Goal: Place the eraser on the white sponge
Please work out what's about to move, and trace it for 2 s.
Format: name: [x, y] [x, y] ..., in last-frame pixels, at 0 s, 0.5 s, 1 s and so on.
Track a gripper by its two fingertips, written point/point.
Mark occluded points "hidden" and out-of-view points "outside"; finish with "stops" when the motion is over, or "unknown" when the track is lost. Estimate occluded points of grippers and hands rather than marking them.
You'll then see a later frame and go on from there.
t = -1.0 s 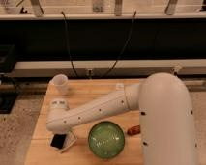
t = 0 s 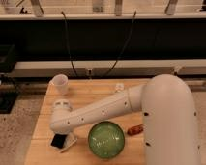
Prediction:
black eraser: [59, 140] [60, 139] [62, 138] [64, 138] [65, 139]
robot's right gripper: [65, 135]/[62, 135] [65, 135]/[63, 135] [68, 133]/[65, 133] [70, 133]/[65, 134] [77, 133]/[57, 135]

